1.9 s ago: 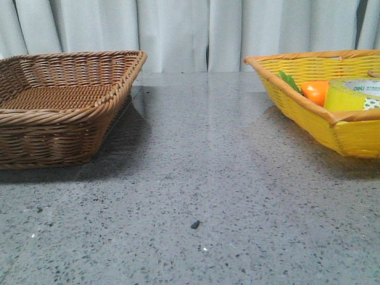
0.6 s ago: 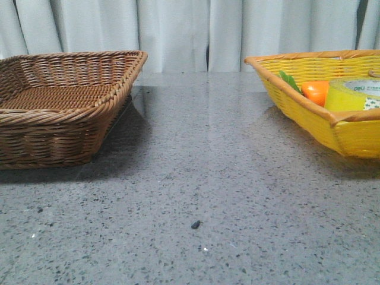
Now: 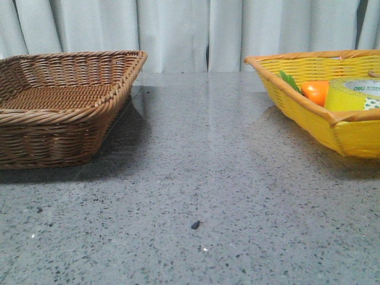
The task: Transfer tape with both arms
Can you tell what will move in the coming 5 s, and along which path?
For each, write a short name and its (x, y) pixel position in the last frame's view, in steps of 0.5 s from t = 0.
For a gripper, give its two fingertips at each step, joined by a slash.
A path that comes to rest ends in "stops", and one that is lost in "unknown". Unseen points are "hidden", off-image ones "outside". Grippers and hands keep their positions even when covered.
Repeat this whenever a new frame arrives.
yellow tape roll: (369, 105) (369, 105) (369, 105) (369, 105) (370, 105) (370, 105) (363, 87) (345, 43) (298, 60) (231, 116) (208, 135)
robot's right gripper: outside outside outside outside outside (374, 58)/outside (371, 91)/outside (368, 54)/(377, 55) (238, 0)/(247, 2) (209, 89)/(219, 89) (204, 44)/(223, 47)

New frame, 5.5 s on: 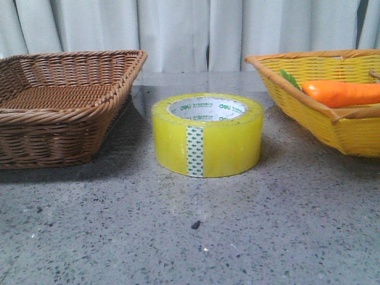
yellow tape roll: (208, 135) (208, 135) (208, 135) (208, 135) (196, 110) (137, 25) (54, 80) (44, 98) (47, 102) stops
robot's left gripper: outside outside (228, 83)/(267, 90) (242, 140)/(275, 156) (249, 140)/(262, 146) (151, 6)/(161, 8) (74, 91)/(82, 94) (81, 99)/(100, 105) outside outside outside

